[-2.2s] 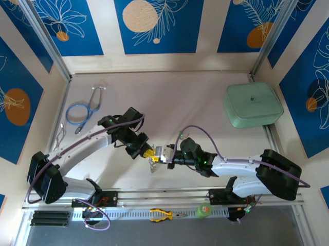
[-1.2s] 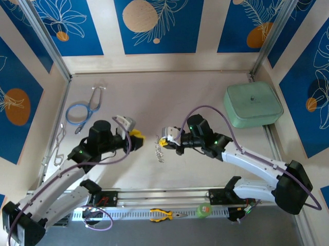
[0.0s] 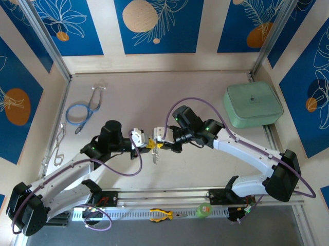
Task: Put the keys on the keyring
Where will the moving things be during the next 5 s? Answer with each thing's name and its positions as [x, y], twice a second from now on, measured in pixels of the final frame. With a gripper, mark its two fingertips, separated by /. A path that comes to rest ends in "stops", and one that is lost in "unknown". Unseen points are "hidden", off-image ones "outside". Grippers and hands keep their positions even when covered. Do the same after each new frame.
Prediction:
metal keyring plate with small rings: [155, 150] [158, 147] [160, 149] [159, 150] [159, 150] [158, 150] [159, 148] [160, 145] [160, 146] [160, 150] [159, 156]
robot's right gripper: [160, 140]/[160, 140] [165, 144]/[166, 141] [163, 141]/[164, 137] [162, 141]/[163, 138] [163, 140]/[163, 140] [163, 141]/[163, 141] [160, 141]/[160, 141] [167, 142]/[168, 137] [163, 145]/[164, 141] [161, 144]/[161, 139] [161, 143]/[161, 143]

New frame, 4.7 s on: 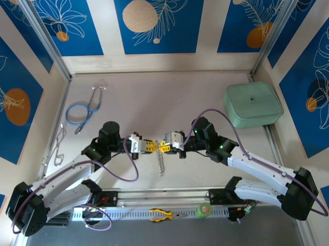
metal keyring plate with small rings: [160, 155] [158, 157] [158, 154] [157, 150] [156, 148] [156, 147] [155, 146] [156, 147] [156, 147] stops
key with green tag: hidden hidden [184, 136] hidden hidden hidden [184, 136] [184, 136] [184, 137] [180, 138] [175, 139]
robot's left gripper: [158, 148]/[158, 149] [158, 146]/[158, 150] [158, 149]/[158, 149] [156, 146]/[156, 146] [156, 144]/[156, 145] [156, 141]/[156, 141] [156, 141]/[156, 141] [155, 142]/[155, 143] stops
robot's right gripper: [161, 143]/[161, 141] [161, 144]/[161, 144] [163, 144]/[163, 141] [170, 142]/[170, 139] [176, 134]/[178, 133] [185, 129]/[188, 129] [184, 134]/[189, 133] [184, 135]/[189, 134] [184, 135]/[188, 134] [186, 135]/[186, 135] [183, 134]/[183, 134]

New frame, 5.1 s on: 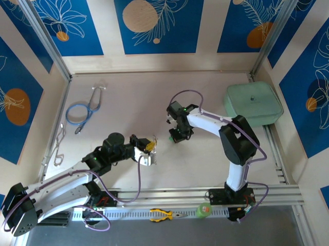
metal keyring plate with small rings: [154, 149] [154, 149] [154, 149] [156, 150] [155, 150] [155, 149] [154, 150] [156, 152] [157, 153] stops
key with green tag: [174, 139] [172, 139] [172, 139] [173, 139] [172, 139] [172, 139] [175, 137] [173, 140] hidden [164, 150] [162, 153]
robot's left gripper: [155, 144]/[155, 144] [154, 144]/[154, 145] [154, 145]/[154, 145] [154, 145]/[154, 145] [154, 145]/[154, 145] [154, 145]/[154, 145] [154, 146]/[154, 146] [157, 148]/[157, 149] [157, 149]/[157, 150] stops
robot's right gripper: [181, 137]/[182, 137] [179, 138]/[180, 137] [178, 138]/[181, 137] [179, 139]/[180, 139] [178, 139]/[180, 138] [179, 138]/[179, 138] [179, 131]/[179, 131] [175, 138]/[175, 138] [170, 138]/[170, 138] [166, 142]/[166, 142] [164, 144]/[164, 143]

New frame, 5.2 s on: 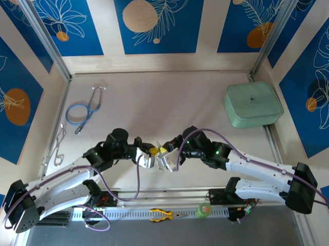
metal keyring plate with small rings: [159, 155] [159, 156] [159, 156] [159, 156] [159, 156] [159, 156] [159, 157] [160, 156] [162, 154] [163, 151] [162, 147]
key with green tag: [161, 154] [161, 155] [162, 153] [162, 152] [163, 151] [162, 152] [162, 152] [163, 153] [163, 155] [166, 154] [174, 149]
robot's left gripper: [158, 151]/[158, 152] [158, 151]/[158, 152] [158, 152]/[158, 153] [159, 151]/[159, 152] [159, 151]/[159, 152] [158, 151]/[158, 151] [159, 151]/[159, 151] [159, 151]/[159, 152] [160, 148]/[160, 149] [162, 146]/[162, 147] [161, 143]/[161, 143]
robot's right gripper: [164, 144]/[164, 143] [164, 144]/[164, 144] [164, 145]/[164, 145] [165, 144]/[165, 144] [166, 144]/[166, 144] [166, 145]/[166, 144] [166, 145]/[166, 145] [166, 146]/[166, 146] [168, 150]/[168, 150] [173, 145]/[173, 145] [178, 141]/[178, 141]

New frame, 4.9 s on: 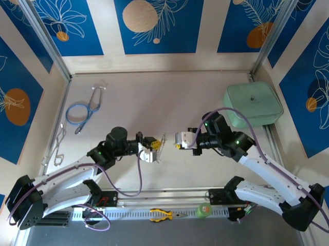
metal keyring plate with small rings: [161, 147] [163, 149] [165, 149] [166, 151] [166, 151] [166, 152] [165, 153] [165, 153] [165, 151] [163, 146] [161, 141]
key with green tag: [175, 148] [169, 151] [170, 151] [169, 150] [168, 150] [168, 150] [169, 150] [169, 151] [168, 149] [167, 147] [166, 145]
robot's left gripper: [161, 144]/[161, 144] [164, 145]/[164, 146] [165, 147]/[165, 147] [165, 147]/[165, 147] [166, 147]/[165, 147] [166, 147]/[166, 147] [167, 148]/[167, 148] [167, 147]/[167, 147] [167, 145]/[167, 146] [165, 138]/[165, 139] [163, 134]/[163, 134]
robot's right gripper: [178, 139]/[179, 139] [173, 145]/[173, 144] [174, 145]/[174, 145] [173, 144]/[173, 144] [173, 143]/[173, 143] [173, 142]/[173, 142] [173, 143]/[173, 143] [173, 143]/[173, 142] [171, 142]/[171, 142] [169, 139]/[169, 139] [168, 134]/[168, 134]

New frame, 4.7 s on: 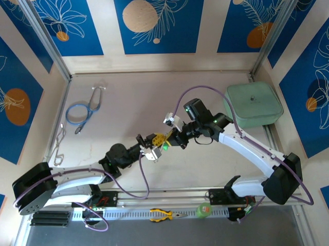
metal keyring plate with small rings: [162, 143] [161, 140] [160, 136] [160, 131] [162, 133] [160, 136] [158, 137] [158, 136] [160, 132] [167, 118] [168, 114]
key with green tag: [166, 146] [167, 144] [167, 143] [171, 146] [175, 150] stops
robot's left gripper: [164, 136]/[164, 136] [161, 132]/[162, 132] [157, 122]/[158, 123] [159, 121]/[160, 122] [156, 128]/[156, 128] [156, 127]/[156, 127] [156, 129]/[157, 129] [157, 129]/[158, 129] [151, 124]/[164, 128] [143, 123]/[155, 129] [161, 136]/[166, 145]
robot's right gripper: [168, 138]/[168, 138] [167, 132]/[167, 132] [168, 135]/[168, 135] [178, 137]/[178, 137] [181, 144]/[183, 144] [180, 138]/[184, 136] [166, 142]/[170, 136] [160, 136]/[163, 133] [161, 130]/[161, 130] [173, 111]/[173, 111] [173, 110]/[173, 110]

